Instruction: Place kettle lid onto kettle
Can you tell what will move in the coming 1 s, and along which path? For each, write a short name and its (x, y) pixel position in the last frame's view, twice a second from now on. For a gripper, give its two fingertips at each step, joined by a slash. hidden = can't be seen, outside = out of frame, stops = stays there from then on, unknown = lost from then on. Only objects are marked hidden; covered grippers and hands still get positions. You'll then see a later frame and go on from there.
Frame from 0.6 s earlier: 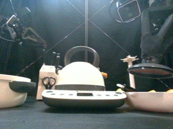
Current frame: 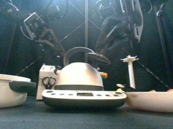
dark round kettle lid: (99, 58) (103, 66) (96, 62)
white toy kettle with gray handle: (79, 74) (76, 75) (76, 76)
right gripper: (97, 54)/(102, 55) (103, 62)/(107, 62) (96, 58)/(99, 59)

